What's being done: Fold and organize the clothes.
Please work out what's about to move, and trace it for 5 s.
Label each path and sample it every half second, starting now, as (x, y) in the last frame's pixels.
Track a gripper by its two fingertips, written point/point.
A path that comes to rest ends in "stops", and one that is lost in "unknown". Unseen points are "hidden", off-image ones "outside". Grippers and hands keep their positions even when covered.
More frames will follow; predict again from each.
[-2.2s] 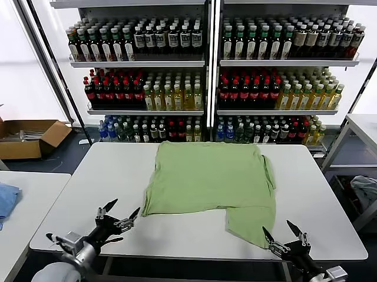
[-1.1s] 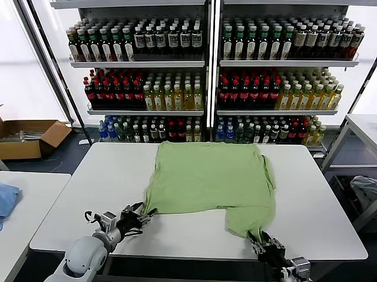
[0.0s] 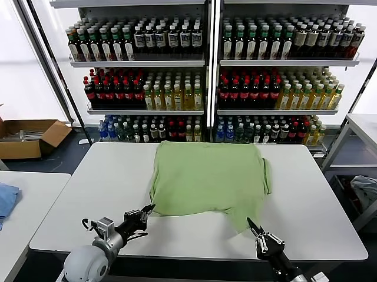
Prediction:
green polo shirt: (211, 181) (207, 194) (206, 197) (207, 188) (206, 185) (206, 185) (206, 186) (208, 191) (206, 205) (205, 213) (205, 213)
robot's left gripper: (153, 205)/(154, 206) (138, 219)/(139, 219) (136, 217)/(137, 217) (146, 196)/(147, 196) (138, 187)/(144, 189) (126, 199)/(144, 203) (134, 205)/(143, 207) (141, 218)/(142, 218) (128, 235)/(130, 236) (110, 221)/(123, 224) (119, 196)/(138, 200)
robot's right gripper: (249, 219)/(247, 220) (261, 239)/(260, 240) (266, 224)/(265, 225) (261, 190)/(259, 190) (261, 188)/(251, 191) (272, 211)/(255, 215) (267, 216)/(263, 217) (269, 218)/(267, 218) (275, 239)/(273, 239) (285, 222)/(269, 226) (268, 183)/(247, 188)

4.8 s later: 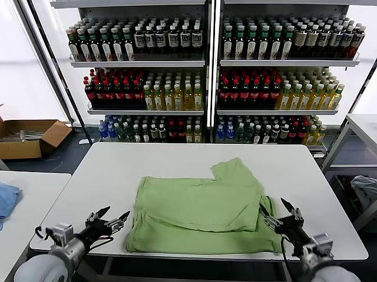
green polo shirt: (205, 213) (205, 213) (205, 213) (205, 213) (205, 213) (205, 213) (205, 212) (205, 225) stops
robot's left gripper: (111, 206)/(131, 211) (129, 185)/(147, 189) (135, 174)/(152, 178) (141, 178)/(155, 181) (148, 183)/(153, 185) (152, 176)/(153, 176) (149, 176)/(150, 176) (145, 204)/(146, 204) (129, 216)/(139, 220) (116, 220)/(140, 221) (127, 231)/(145, 230)
robot's right gripper: (280, 197)/(258, 202) (254, 171)/(235, 175) (247, 162)/(230, 166) (242, 164)/(231, 167) (236, 168)/(234, 169) (237, 162)/(236, 162) (245, 165)/(244, 165) (258, 198)/(256, 198) (284, 209)/(270, 211) (315, 216)/(290, 219) (323, 219)/(298, 222)

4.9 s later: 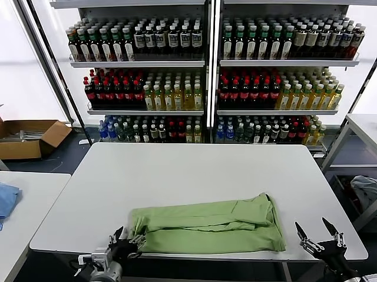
green polo shirt: (207, 227) (208, 227) (198, 224) (138, 211) (142, 210) (156, 214) (156, 216) (156, 216) (156, 216) (156, 216) (159, 217)
robot's left gripper: (124, 229)/(145, 228) (138, 232)/(145, 232) (128, 214)/(130, 214) (74, 183)/(75, 184) (104, 175)/(105, 175) (147, 191)/(148, 191) (167, 209)/(170, 210) (170, 206)/(186, 207) (124, 194)/(146, 194) (118, 204)/(139, 204) (130, 210)/(143, 210)
robot's right gripper: (322, 219)/(296, 222) (323, 215)/(298, 218) (320, 207)/(294, 210) (314, 203)/(290, 207) (316, 205)/(291, 209) (312, 207)/(288, 210) (313, 208)/(288, 211) (309, 208)/(284, 212) (305, 212)/(281, 215) (310, 214)/(285, 216) (312, 216)/(286, 218)

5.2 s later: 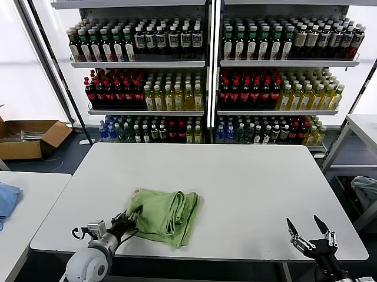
green polo shirt: (161, 217) (160, 216) (101, 201) (92, 196) (135, 200) (169, 203) (177, 204) (174, 204) (177, 204) (199, 207) (211, 208)
robot's left gripper: (135, 211)/(143, 211) (133, 209)/(134, 209) (71, 183)/(74, 183) (74, 173)/(76, 173) (160, 191)/(162, 191) (187, 187)/(197, 186) (157, 184)/(178, 183) (122, 178)/(144, 177) (108, 178)/(131, 175) (105, 181)/(128, 176) (109, 183)/(132, 178)
robot's right gripper: (313, 216)/(287, 218) (315, 216)/(289, 217) (309, 213)/(284, 215) (310, 216)/(285, 218) (309, 219)/(283, 222) (294, 216)/(268, 221) (257, 208)/(235, 212) (216, 201)/(198, 204) (208, 200)/(201, 202) (233, 206)/(231, 206) (249, 200)/(235, 205)

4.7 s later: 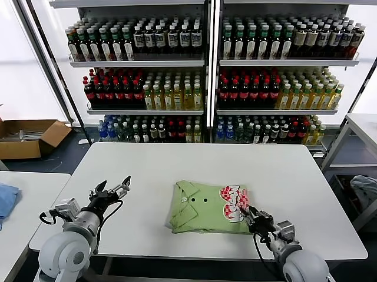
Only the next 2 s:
robot's left gripper: (107, 182)/(130, 177) (110, 184)/(132, 179) (109, 188)/(132, 184) (102, 187)/(124, 184) (98, 186)/(122, 186)
robot's right gripper: (246, 206)/(240, 208) (243, 199)/(225, 205) (241, 202)/(220, 206) (271, 185)/(247, 188) (311, 202)/(284, 204)

